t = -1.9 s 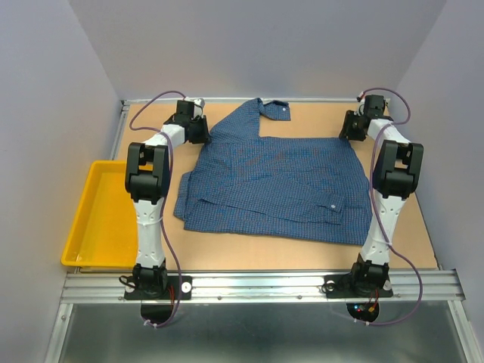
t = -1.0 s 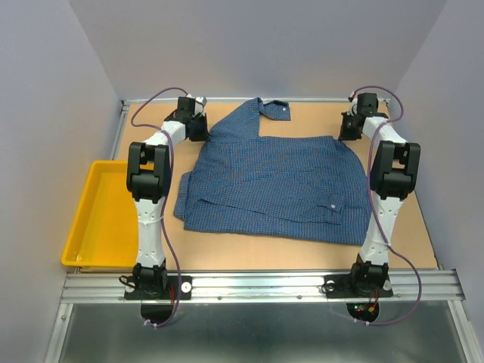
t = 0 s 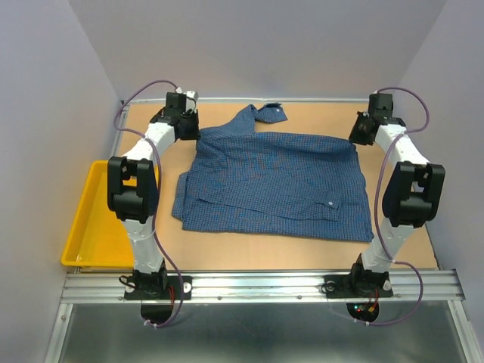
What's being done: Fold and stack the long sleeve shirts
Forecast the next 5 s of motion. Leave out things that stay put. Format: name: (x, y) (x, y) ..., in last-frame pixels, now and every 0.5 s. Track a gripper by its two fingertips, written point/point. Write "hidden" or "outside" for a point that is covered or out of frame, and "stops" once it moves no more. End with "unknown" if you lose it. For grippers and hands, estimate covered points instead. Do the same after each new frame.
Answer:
blue checked long sleeve shirt: (273, 178) (273, 184) (272, 189) (271, 194) (271, 196) (271, 197) (271, 197) (271, 197) (271, 197) (271, 199) (271, 202)
robot's left gripper: (199, 136)/(199, 136) (196, 134)/(196, 134) (200, 145)/(200, 145) (200, 162)/(200, 162) (186, 179)/(205, 176) (183, 163)/(203, 158) (207, 143)/(226, 140) (224, 145)/(237, 145) (236, 147)/(236, 147) (245, 150)/(245, 150) (252, 214)/(258, 219)
robot's right gripper: (353, 141)/(353, 141) (358, 146)/(358, 146) (363, 156)/(363, 156) (362, 178)/(362, 178) (354, 185)/(365, 194) (346, 160)/(358, 168) (301, 168)/(317, 173) (296, 170)/(313, 173) (297, 172)/(313, 175) (304, 164)/(321, 167) (313, 162)/(331, 166)

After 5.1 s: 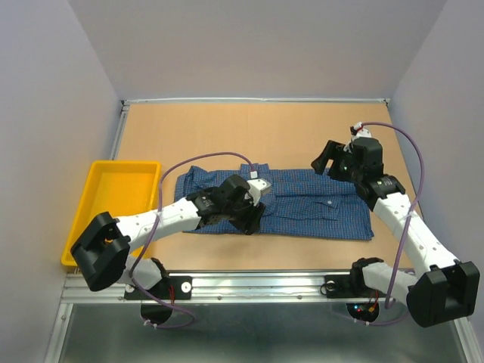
robot's left gripper: (250, 221)/(259, 229) (226, 184)/(243, 188) (188, 176)/(198, 173) (197, 167)/(200, 166) (192, 167)/(193, 166) (192, 168)/(198, 165) (169, 155)/(186, 150) (160, 170)/(181, 164) (159, 168)/(180, 163) (160, 168)/(181, 163) (168, 164)/(187, 159)
robot's right gripper: (313, 162)/(331, 167) (316, 167)/(334, 173) (321, 162)/(338, 169) (322, 166)/(339, 173) (332, 167)/(345, 175) (324, 168)/(338, 174) (260, 160)/(275, 161) (249, 170)/(260, 170) (244, 172)/(244, 172) (240, 205)/(240, 205) (261, 253)/(261, 253)

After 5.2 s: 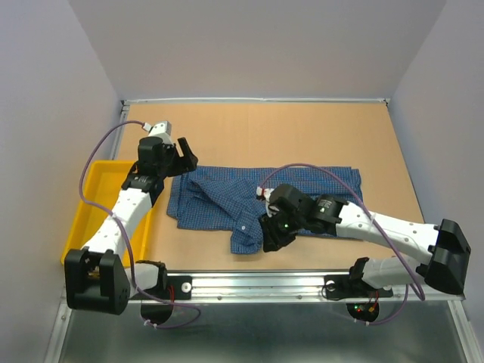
blue checked long sleeve shirt: (266, 202) (266, 202) (266, 202) (266, 202) (264, 197) (262, 191) stops
robot's left gripper: (177, 163)/(196, 159) (204, 156)/(223, 154) (207, 168)/(225, 164) (206, 175)/(224, 171) (205, 176)/(222, 171) (200, 166)/(217, 160) (183, 140)/(204, 138) (163, 169)/(185, 166) (159, 169)/(181, 165) stops
robot's right gripper: (263, 250)/(269, 246) (297, 168)/(307, 170) (296, 174)/(301, 175) (297, 191)/(301, 192) (303, 211)/(307, 211) (297, 191)/(302, 191) (266, 210)/(278, 202) (244, 215)/(254, 203) (240, 207)/(246, 197) (240, 212)/(244, 204) (234, 231)/(234, 231)

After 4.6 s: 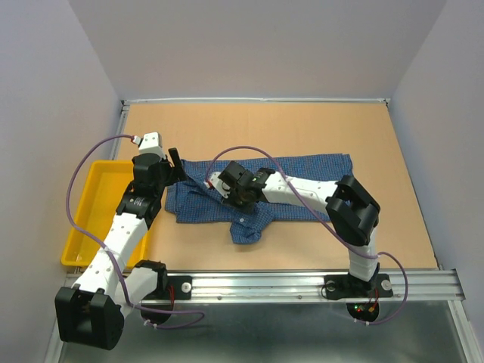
robot's left gripper: (159, 169)/(181, 165) (159, 169)/(181, 164) (143, 166)/(168, 158) (140, 167)/(164, 158) (144, 167)/(169, 158) (155, 168)/(179, 162) (161, 169)/(184, 164) (163, 170)/(187, 166) stops
robot's right gripper: (242, 210)/(242, 209) (227, 239)/(227, 239) (199, 274)/(199, 274) (193, 274)/(193, 274) (230, 194)/(230, 194) (298, 179)/(300, 179) (290, 197)/(307, 197) (292, 193)/(304, 193) (293, 196)/(302, 197) (292, 199)/(296, 199) (289, 196)/(289, 196)

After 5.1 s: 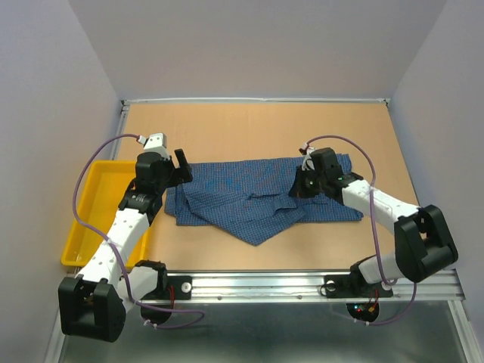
robot's left gripper: (166, 171)/(190, 167) (168, 172)/(191, 168) (187, 176)/(207, 174) (196, 171)/(215, 167) (199, 173)/(218, 169) (201, 175)/(219, 170) (203, 170)/(223, 167) (253, 185)/(270, 199) (266, 201)/(275, 216) (271, 197)/(279, 211) (270, 200)/(275, 211)
robot's right gripper: (288, 194)/(288, 194) (297, 145)/(297, 145) (313, 151)/(313, 151) (314, 160)/(314, 160) (328, 167)/(328, 167) (330, 168)/(330, 168) stops

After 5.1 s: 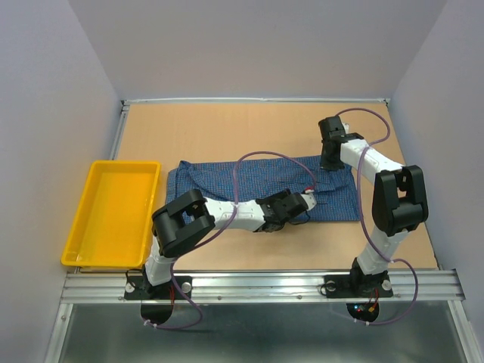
robot's left gripper: (270, 200)/(274, 209) (272, 204)/(272, 204) (268, 209)/(270, 213) (254, 184)/(270, 195) (214, 170)/(226, 166) (196, 180)/(205, 172) (194, 161)/(203, 154) (199, 170)/(209, 162) (183, 170)/(192, 161) (190, 147)/(201, 140) (196, 181)/(206, 173)
robot's right gripper: (331, 169)/(331, 169) (332, 168)/(332, 168) (336, 172)/(336, 172) (322, 160)/(337, 165) (301, 161)/(312, 167) (311, 175)/(319, 182) (274, 169)/(282, 173) (237, 197)/(244, 200) (246, 203)/(253, 205) (287, 164)/(294, 168) (314, 173)/(321, 180)

